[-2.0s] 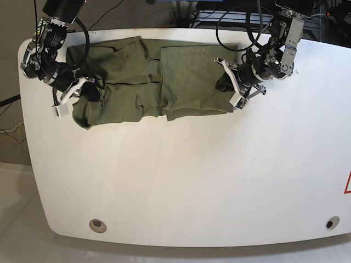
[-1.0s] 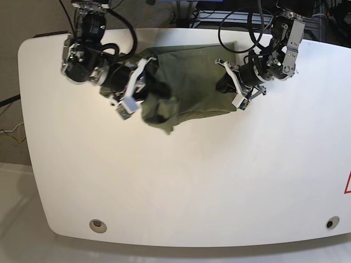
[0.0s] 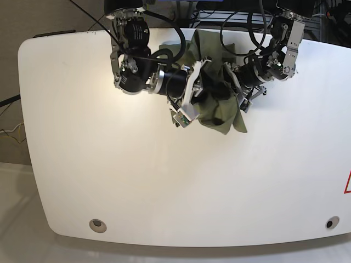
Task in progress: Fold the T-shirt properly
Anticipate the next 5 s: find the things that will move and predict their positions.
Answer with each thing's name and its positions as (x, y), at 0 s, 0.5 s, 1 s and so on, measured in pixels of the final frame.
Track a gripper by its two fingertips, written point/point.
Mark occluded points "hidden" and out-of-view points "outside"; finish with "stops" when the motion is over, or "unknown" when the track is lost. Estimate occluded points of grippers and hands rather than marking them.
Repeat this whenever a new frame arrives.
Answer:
olive green T-shirt: (205, 83) (207, 89) (208, 88) (215, 85) (218, 85) (221, 84) (222, 83) (221, 82) (221, 82) (219, 80) (218, 80)
robot's left gripper: (221, 90)/(220, 89) (216, 87)/(216, 86) (222, 84)/(222, 84) (231, 85)/(230, 84) (238, 81)/(237, 80) (261, 94)/(259, 93) (260, 79)/(256, 77) (269, 92)/(267, 91) (253, 94)/(250, 93) (243, 82)/(241, 80) (234, 74)/(232, 73)
robot's right gripper: (226, 98)/(225, 99) (232, 109)/(231, 110) (234, 106)/(232, 109) (237, 103)/(231, 111) (235, 123)/(233, 126) (241, 116)/(235, 124) (244, 118)/(237, 127) (244, 128)/(237, 135) (204, 137)/(195, 145) (190, 131)/(187, 134) (188, 114)/(185, 116)

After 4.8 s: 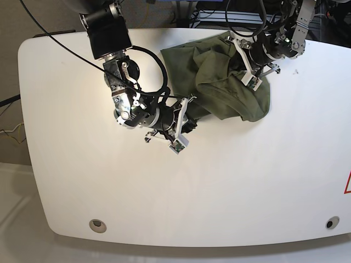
olive green T-shirt: (217, 78) (218, 83) (218, 84) (218, 84) (218, 84) (218, 84) (218, 84) (218, 84) (219, 84) (220, 84) (223, 85)
robot's left gripper: (234, 70)/(231, 68) (242, 80)/(240, 79) (258, 96)/(255, 95) (247, 107)/(245, 106) (237, 104)/(236, 104) (207, 93)/(207, 93) (171, 69)/(171, 68) (179, 58)/(179, 58) (197, 61)/(196, 61) (214, 64)/(214, 63) (226, 63)/(226, 63)
robot's right gripper: (193, 126)/(191, 129) (186, 111)/(183, 113) (187, 122)/(185, 125) (166, 123)/(163, 125) (162, 112)/(161, 113) (160, 110)/(160, 110) (155, 104)/(154, 104) (152, 102)/(152, 102) stops

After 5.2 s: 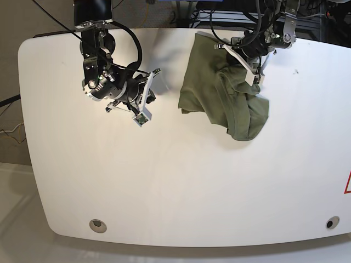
olive green T-shirt: (224, 85) (225, 86) (224, 87) (224, 87) (223, 87) (223, 87) (228, 90) (229, 92) (229, 94) (219, 88) (212, 87)
robot's left gripper: (233, 63)/(233, 63) (235, 64)/(235, 64) (235, 66)/(235, 65) (234, 65)/(234, 65) (229, 65)/(229, 65) (226, 65)/(226, 65) (232, 66)/(232, 66) (235, 68)/(235, 68) (233, 72)/(233, 72) (217, 64)/(217, 64) (217, 62)/(217, 62)
robot's right gripper: (153, 99)/(153, 100) (190, 98)/(190, 99) (213, 83)/(213, 84) (206, 74)/(206, 75) (222, 70)/(222, 70) (242, 81)/(242, 82) (252, 77)/(252, 77) (255, 81)/(255, 82) (251, 98)/(251, 99) (234, 106)/(234, 106) (208, 106)/(208, 107)

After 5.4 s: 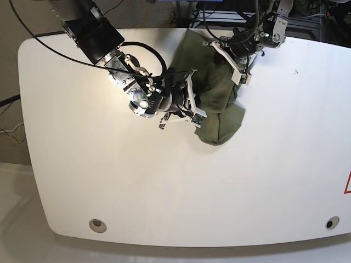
olive green T-shirt: (206, 86) (204, 87) (207, 90) (211, 91) (212, 91) (214, 93) (216, 94) (217, 94) (220, 94) (223, 95) (226, 96)
robot's left gripper: (220, 63)/(220, 63) (221, 66)/(221, 66) (228, 77)/(228, 77) (209, 81)/(209, 81) (205, 84)/(205, 84) (205, 99)/(205, 99) (208, 101)/(208, 101) (202, 97)/(202, 97) (215, 100)/(215, 100) (230, 106)/(230, 106) (239, 107)/(239, 107)
robot's right gripper: (194, 102)/(194, 103) (176, 111)/(175, 111) (169, 114)/(169, 114) (166, 100)/(165, 101) (168, 92)/(167, 93) (172, 92)/(171, 93) (173, 91)/(172, 92) (173, 91)/(173, 92) (175, 90)/(174, 90) (180, 90)/(180, 91) (189, 86)/(188, 86)

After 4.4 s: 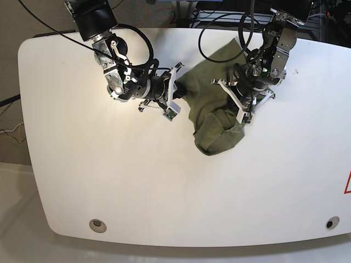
olive green T-shirt: (222, 95) (225, 96) (228, 97) (230, 97) (230, 97) (227, 96) (221, 95) stops
robot's left gripper: (229, 105)/(229, 105) (236, 106)/(236, 106) (250, 112)/(250, 112) (262, 117)/(262, 117) (289, 111)/(289, 111) (283, 101)/(283, 101) (272, 112)/(272, 112) (255, 101)/(255, 101) (224, 89)/(224, 89) (225, 81)/(225, 81) (227, 76)/(227, 76)
robot's right gripper: (178, 90)/(178, 91) (186, 87)/(186, 87) (189, 85)/(189, 86) (189, 85)/(189, 86) (189, 85)/(188, 86) (189, 88)/(188, 89) (185, 103)/(185, 104) (187, 108)/(187, 108) (196, 116)/(189, 125) (216, 107)/(207, 122) (221, 117)/(212, 132)

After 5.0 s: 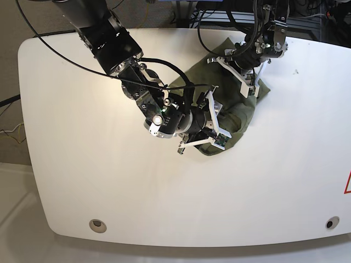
robot's left gripper: (227, 76)/(227, 76) (228, 76)/(228, 76) (228, 76)/(228, 76) (229, 76)/(229, 76) (229, 76)/(229, 76) (229, 75)/(229, 75) (228, 74)/(228, 74) (218, 73)/(218, 73) (212, 76)/(212, 76) stops
robot's right gripper: (221, 117)/(212, 132) (224, 113)/(216, 127) (227, 113)/(219, 127) (224, 116)/(224, 117) (238, 127)/(237, 128) (254, 121)/(253, 122) (257, 122)/(256, 123) (259, 124)/(259, 126) (263, 126)/(262, 128) (272, 119)/(262, 138) (277, 121)/(268, 141)

